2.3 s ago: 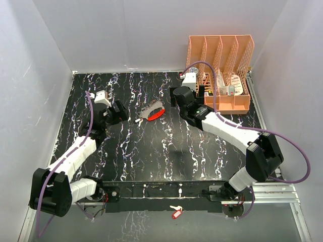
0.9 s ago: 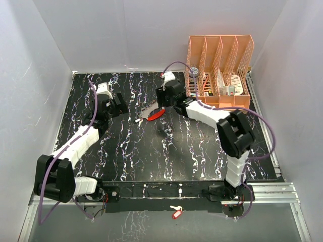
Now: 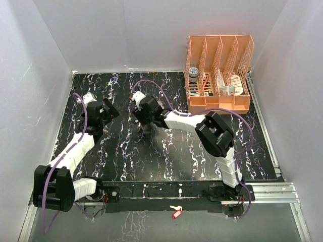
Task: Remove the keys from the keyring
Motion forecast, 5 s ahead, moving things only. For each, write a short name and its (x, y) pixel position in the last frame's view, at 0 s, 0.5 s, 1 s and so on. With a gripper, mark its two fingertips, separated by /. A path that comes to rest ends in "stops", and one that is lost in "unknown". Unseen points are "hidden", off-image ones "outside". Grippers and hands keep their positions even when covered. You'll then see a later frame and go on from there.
metal keyring holder with red handle and tagged key: hidden (152, 111) (152, 111) (151, 114) (141, 113) (142, 106) (150, 103) (153, 103) (154, 127) (145, 135) (142, 136)
robot's left gripper: (101, 119)/(116, 109) (102, 118)/(116, 109) (101, 118)/(115, 108) (101, 117)/(115, 108) (105, 117)/(120, 109) (124, 106)/(134, 110) (142, 96)/(149, 110) (148, 96)/(157, 111) (143, 92)/(155, 106) (138, 98)/(151, 108) (95, 117)/(112, 109)
robot's right gripper: (140, 120)/(147, 113) (138, 120)/(145, 114) (139, 117)/(142, 114) (141, 115)/(142, 114) (138, 94)/(139, 93) (141, 85)/(142, 84) (139, 89)/(141, 88) (139, 89)/(140, 88) (142, 89)/(143, 87) (146, 90)/(148, 89) (142, 114)/(145, 110)

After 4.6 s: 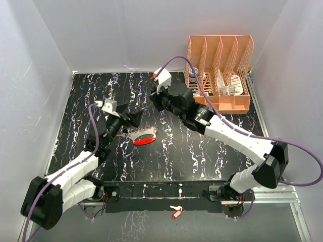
metal keyring holder with red handle and tagged key: (142, 136) (142, 136) (142, 136) (142, 136) (142, 136) (142, 136) (142, 136) (142, 137) (144, 137) (146, 137) (124, 113)
robot's left gripper: (127, 104)/(142, 109) (89, 122)/(105, 111) (81, 127)/(95, 113) (80, 128)/(93, 113) (78, 129)/(91, 114) (78, 128)/(91, 113) (77, 128)/(90, 113) (77, 128)/(89, 113) (76, 128)/(89, 113) (77, 127)/(90, 113) (95, 113)/(110, 107)
robot's right gripper: (149, 96)/(151, 95) (137, 122)/(142, 115) (124, 131)/(130, 119) (124, 141)/(130, 127) (120, 140)/(126, 127) (120, 138)/(126, 125) (122, 138)/(128, 128) (122, 140)/(126, 131) (123, 134)/(123, 133) (127, 132)/(128, 131) (128, 103)/(129, 101)

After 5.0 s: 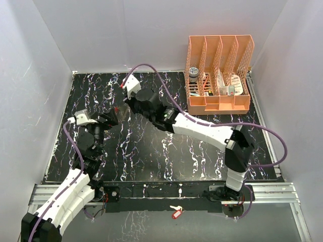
metal keyring holder with red handle and tagged key: (123, 111) (145, 108) (128, 101) (129, 100) (131, 99) (133, 99) (136, 104) (136, 104) (138, 106) (139, 108) (142, 113)
robot's left gripper: (97, 111)/(113, 107) (111, 101)/(128, 103) (117, 92)/(133, 100) (123, 91)/(133, 96) (128, 89)/(137, 96) (134, 91)/(141, 98) (133, 88)/(142, 97) (134, 88)/(142, 96) (136, 92)/(142, 99) (136, 92)/(142, 98) (140, 93)/(145, 99)
robot's right gripper: (128, 99)/(129, 98) (134, 85)/(135, 84) (138, 85)/(139, 84) (140, 85)/(141, 84) (140, 85)/(141, 84) (139, 86)/(140, 85) (137, 87)/(139, 86) stops

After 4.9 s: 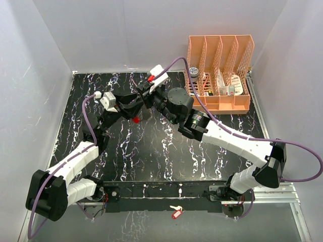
metal keyring holder with red handle and tagged key: (142, 113) (140, 108) (141, 112) (144, 119) (152, 138) stops
robot's left gripper: (140, 93)/(145, 99) (140, 92)/(144, 97) (142, 94)/(143, 96) (143, 97)/(144, 99) (142, 103)/(149, 110) (137, 119)/(146, 122) (130, 118)/(140, 119) stops
robot's right gripper: (136, 87)/(138, 85) (136, 87)/(137, 86) (136, 87)/(138, 86) (150, 82)/(156, 78) (157, 87)/(163, 85) (171, 133)/(175, 132) (165, 151)/(170, 149) (163, 152)/(167, 151) (161, 150)/(166, 148) (161, 147)/(165, 146) (163, 145)/(166, 145)

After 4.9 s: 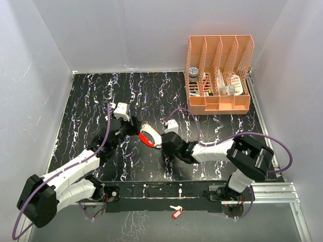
metal keyring holder with red handle and tagged key: (152, 138) (151, 137) (150, 135) (149, 134) (165, 132) (174, 137) (183, 145) (185, 147) stops
robot's left gripper: (130, 119)/(141, 121) (130, 119)/(141, 121) (130, 119)/(141, 121) (133, 117)/(143, 119) (141, 107)/(151, 113) (152, 107)/(161, 120) (158, 109)/(165, 123) (135, 114)/(147, 120) (131, 116)/(143, 121) stops
robot's right gripper: (162, 146)/(166, 144) (162, 145)/(165, 144) (161, 142)/(162, 142) (154, 121)/(155, 120) (162, 116)/(163, 115) (166, 112)/(167, 110) (167, 110)/(169, 109) (166, 131)/(178, 123) (164, 133)/(176, 127) (165, 139)/(176, 132) (164, 135)/(170, 131)

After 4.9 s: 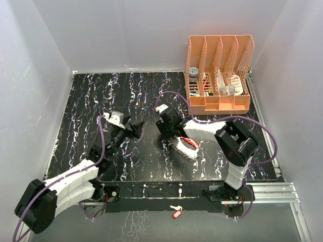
metal keyring holder with red handle and tagged key: (185, 147) (185, 147) (185, 147) (184, 145) (175, 139) (175, 139) (175, 139) (175, 139) (175, 139) (175, 139) (177, 139)
robot's right gripper: (164, 135)/(171, 131) (165, 135)/(169, 132) (166, 132)/(168, 132) (168, 126)/(169, 126) (169, 123)/(170, 123) (163, 135)/(170, 130) (158, 133)/(165, 127) (155, 128)/(163, 121) (157, 127)/(164, 121) (157, 131)/(161, 128) (158, 130)/(159, 129)

